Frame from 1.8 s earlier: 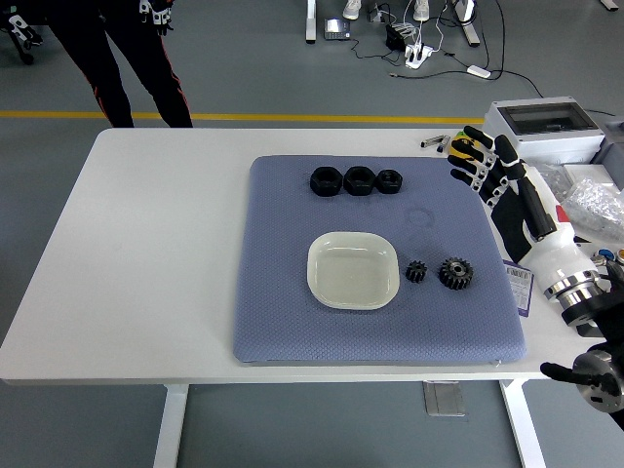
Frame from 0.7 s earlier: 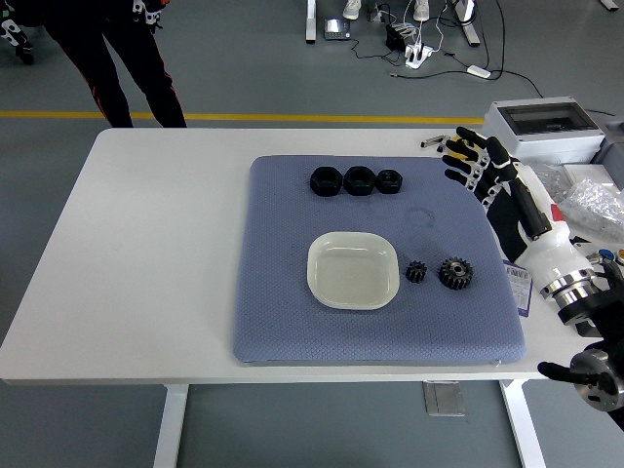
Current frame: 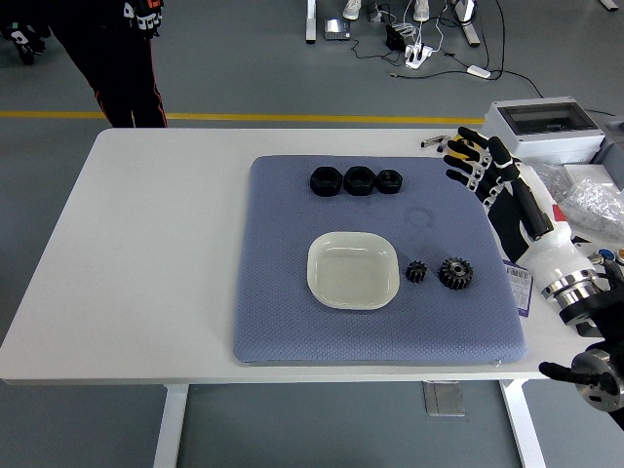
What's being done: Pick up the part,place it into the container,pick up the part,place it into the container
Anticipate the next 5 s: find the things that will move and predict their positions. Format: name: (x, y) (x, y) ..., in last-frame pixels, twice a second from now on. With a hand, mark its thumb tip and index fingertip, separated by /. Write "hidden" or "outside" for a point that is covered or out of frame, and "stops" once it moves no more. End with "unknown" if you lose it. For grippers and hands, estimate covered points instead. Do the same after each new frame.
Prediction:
five-fingered robot hand: (493, 138)/(459, 129) (480, 139)/(459, 125) (470, 143)/(455, 125) (467, 144)/(455, 124) (465, 144)/(456, 123) (463, 144)/(457, 121) (449, 154)/(448, 126) (420, 205)/(424, 158) (425, 271)/(418, 216) (443, 285)/(434, 241) (451, 291)/(447, 254)

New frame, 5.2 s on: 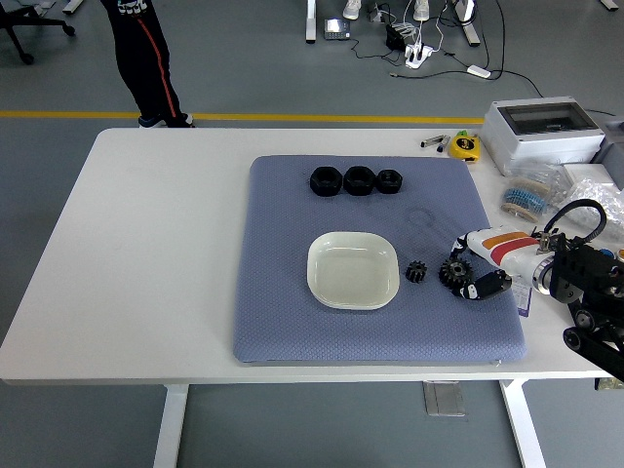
large dark metal gear: (455, 273) (452, 274) (442, 261) (416, 257) (395, 273) stops
shallow white dish: (353, 270) (353, 270) (353, 270) (358, 268) (377, 259) (379, 260) (379, 260) (379, 260) (379, 260) (379, 262) (372, 267)
five-fingered robot hand: (454, 292)/(452, 257) (453, 292)/(449, 260) (442, 279)/(438, 247) (419, 275)/(406, 242) (392, 275)/(377, 246) (387, 263)/(376, 239) (394, 235)/(389, 212) (446, 230)/(451, 199) (460, 215)/(479, 163) (499, 188)/(507, 148) (563, 175)/(547, 147)
human hand with gold ring: outside outside outside outside outside outside outside outside (17, 64)/(21, 75) (181, 165)/(201, 174) (338, 230)/(357, 232)

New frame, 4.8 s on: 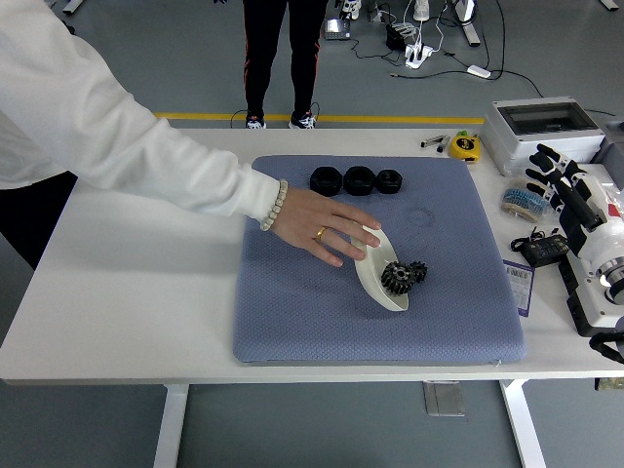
large dark metal gear: (397, 278) (392, 275) (374, 262) (344, 237) (340, 243) (339, 248) (336, 251) stops
shallow white dish: (379, 265) (361, 269) (343, 257) (355, 257) stops
five-fingered robot hand: (552, 173)/(538, 146) (580, 179)/(560, 149) (575, 180)/(558, 150) (565, 172)/(554, 152) (562, 171)/(551, 152) (504, 188)/(511, 168) (436, 233)/(447, 194) (415, 269)/(413, 225) (413, 283)/(410, 250) (412, 283)/(410, 253) (412, 287)/(413, 262)
human hand with gold ring: (355, 223)/(379, 226) (314, 241)/(324, 241) (297, 234)/(304, 231) (312, 241)/(321, 239) (335, 233)/(348, 233) (321, 242)/(334, 243) (310, 247)/(320, 248) (293, 225)/(305, 227) (191, 135)/(204, 140) (123, 66)/(134, 68) (102, 91)/(114, 102)

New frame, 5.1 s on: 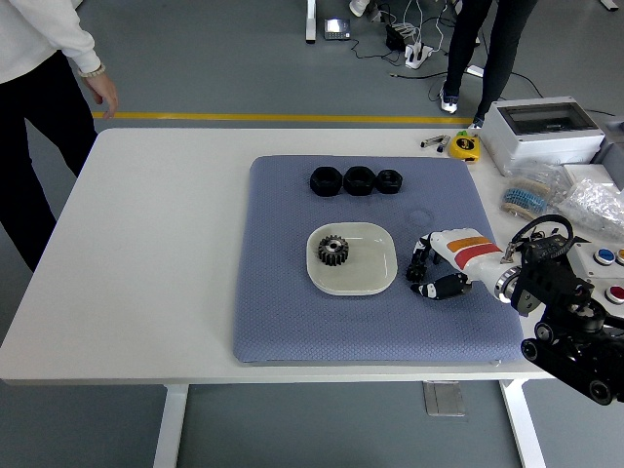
small black gear: (415, 273) (417, 276) (417, 278) (416, 273) (409, 259) (380, 249) (350, 261) (352, 275) stops
five-fingered robot hand: (412, 288)/(413, 264) (412, 288)/(415, 267) (412, 286)/(416, 268) (411, 280)/(418, 263) (405, 266)/(414, 249) (376, 257)/(385, 238) (348, 254)/(356, 216) (365, 226)/(375, 157) (467, 162)/(457, 112) (556, 145)/(526, 119) (578, 152)/(537, 131)
human hand with gold ring: (99, 100)/(112, 113) (93, 43)/(103, 50) (59, 9)/(69, 16) (15, 12)/(26, 21) outside outside outside outside outside outside outside

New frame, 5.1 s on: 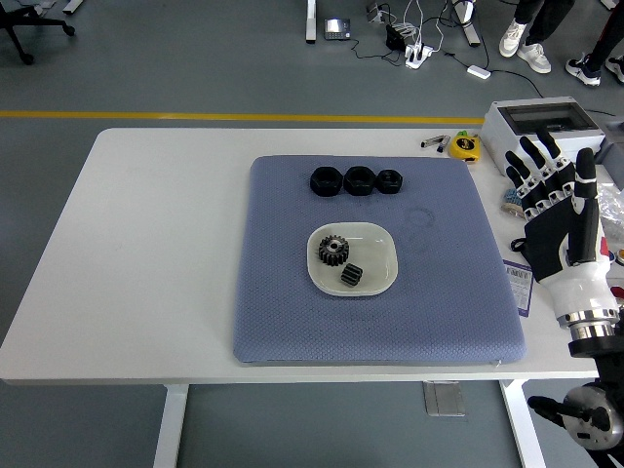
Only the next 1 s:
five-fingered robot hand: (585, 150)/(540, 131) (600, 154)/(554, 137) (615, 147)/(567, 128)

